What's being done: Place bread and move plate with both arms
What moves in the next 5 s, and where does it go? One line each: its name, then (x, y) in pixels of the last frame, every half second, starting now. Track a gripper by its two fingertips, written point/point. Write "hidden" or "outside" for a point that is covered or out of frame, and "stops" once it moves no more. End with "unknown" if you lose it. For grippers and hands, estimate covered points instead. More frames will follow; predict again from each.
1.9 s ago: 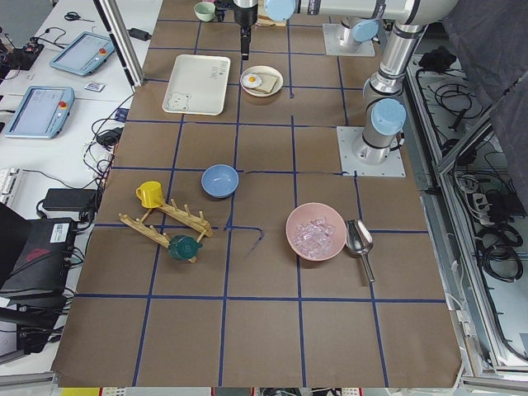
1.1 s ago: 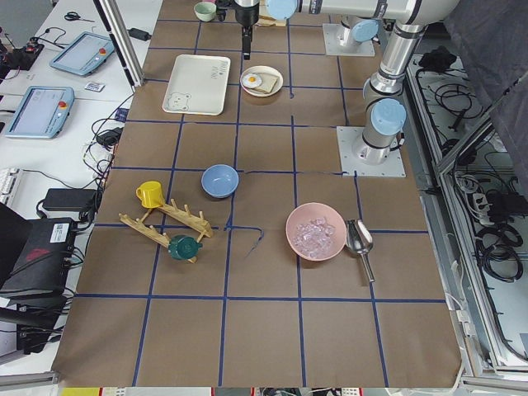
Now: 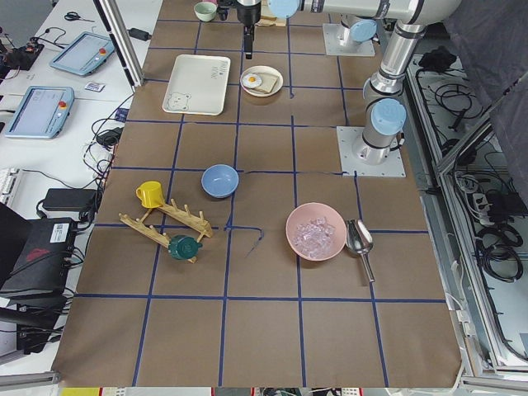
robot's right gripper: outside outside outside outside (258, 6)/outside (258, 16)/(261, 4) (259, 19)/(262, 7) (261, 20)/(264, 10) (263, 18)/(264, 13) (264, 15)/(264, 14) (265, 5)/(265, 4)

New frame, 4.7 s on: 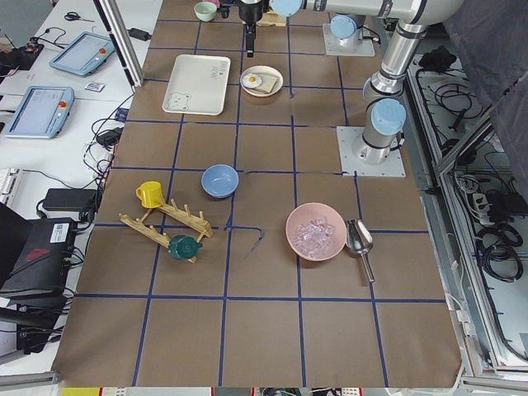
bread slice with brown crust: (268, 15) (267, 24) (265, 32) (264, 41) (264, 52) (264, 63) (264, 67) (263, 68) (263, 70) (262, 73) (261, 76)
robot's right gripper: (265, 13)/(265, 12) (262, 1)/outside (257, 15)/(257, 14) (262, 47)/(263, 45) (265, 58)/(266, 57) (264, 61)/(265, 60) (265, 63)/(265, 61) (265, 64)/(266, 63) (264, 66)/(266, 62) (257, 68)/(266, 57) (244, 58)/(253, 46)

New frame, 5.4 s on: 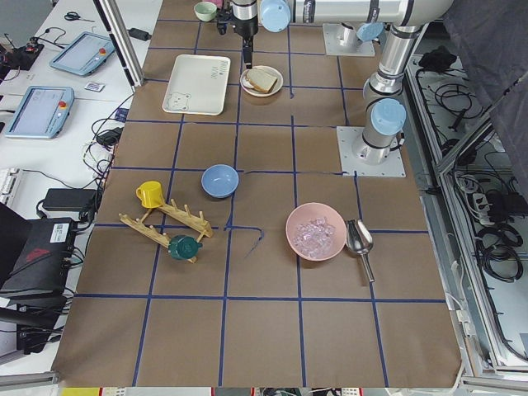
bread slice with brown crust: (261, 79) (261, 79) (261, 79) (261, 79) (261, 79) (261, 79) (261, 79) (256, 78) (242, 73) (228, 69) (217, 72)
round cream plate: (262, 81) (262, 81) (262, 81) (262, 81) (262, 81) (262, 81) (262, 81) (256, 79) (243, 75) (229, 71) (218, 74)
robot's left gripper: (249, 68)/(250, 52) (251, 90)/(251, 74) (258, 98)/(257, 82) (259, 100)/(258, 86) (260, 100)/(259, 91) (261, 101)/(260, 94) (261, 101)/(261, 97) (261, 98)/(261, 97) (253, 92)/(253, 91) (229, 83)/(229, 83) (209, 88)/(209, 87)
robot's right gripper: (236, 34)/(242, 23) outside outside stops

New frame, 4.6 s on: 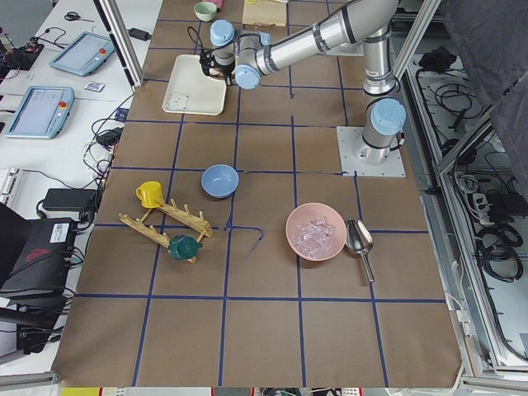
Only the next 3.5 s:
bread slice with brown crust: (227, 68) (216, 73) (206, 77) (200, 79) stops
round cream plate: (228, 70) (217, 74) (206, 79) (201, 81) stops
robot's left gripper: (227, 83)/(227, 82) (208, 89)/(207, 88) (204, 95)/(204, 94) (204, 96)/(204, 95) (207, 90)/(204, 77) (226, 69)/(222, 50) (256, 62)/(251, 43) (261, 69)/(260, 53)

